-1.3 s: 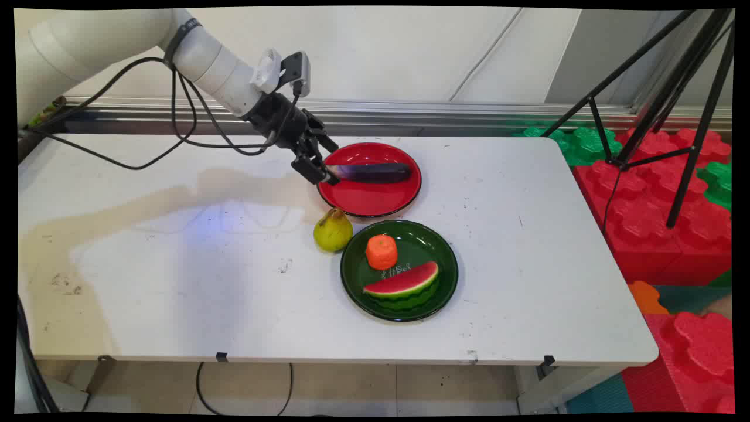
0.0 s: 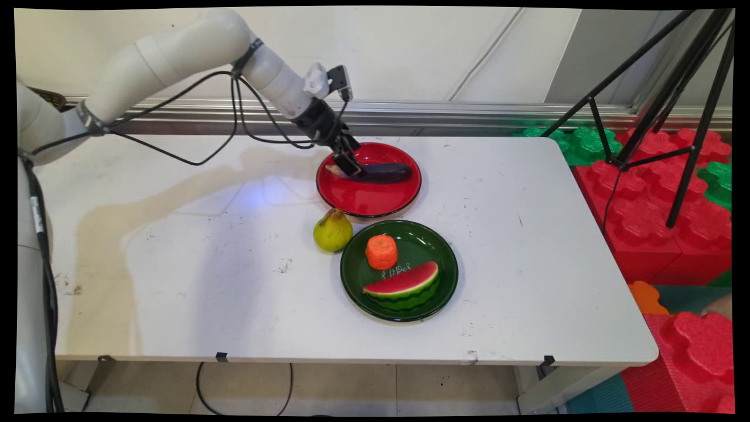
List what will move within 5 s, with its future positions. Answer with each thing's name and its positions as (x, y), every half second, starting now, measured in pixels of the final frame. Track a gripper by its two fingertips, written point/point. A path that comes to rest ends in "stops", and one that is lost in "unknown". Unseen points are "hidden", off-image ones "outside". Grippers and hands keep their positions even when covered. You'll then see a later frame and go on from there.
purple eggplant: (370, 173) (370, 173) (372, 172) (373, 170) (373, 167) (367, 157) (348, 151) (316, 154) (280, 175) (262, 197) (263, 212)
black robot gripper: (356, 176)/(357, 148) (367, 180)/(366, 155) (376, 180)/(373, 161) (381, 178)/(377, 164) (380, 175)/(376, 161) (374, 165)/(370, 151) (358, 159)/(353, 146) (326, 164)/(323, 149) (291, 186)/(288, 170) (274, 208)/(271, 191) (278, 220)/(275, 204)

